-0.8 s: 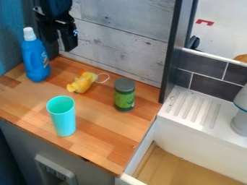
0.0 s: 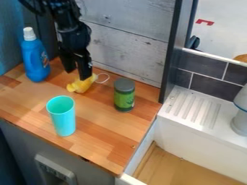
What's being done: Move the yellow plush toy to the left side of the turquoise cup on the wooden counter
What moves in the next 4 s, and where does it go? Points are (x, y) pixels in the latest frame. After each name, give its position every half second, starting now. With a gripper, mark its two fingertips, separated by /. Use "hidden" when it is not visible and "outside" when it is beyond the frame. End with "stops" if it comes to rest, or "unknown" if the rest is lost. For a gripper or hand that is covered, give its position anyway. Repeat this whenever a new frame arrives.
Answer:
yellow plush toy: (82, 83) (80, 83) (79, 84) (64, 79) (22, 87) (9, 94) (12, 98) (15, 102) (15, 103)
black robot gripper: (69, 72)/(85, 80) (69, 78)/(82, 85) (70, 85)/(80, 91) (56, 82)/(66, 88) (14, 91)/(25, 97) (1, 96)/(14, 102) (1, 94)/(16, 101) (0, 92)/(19, 100) (1, 54)/(22, 61)

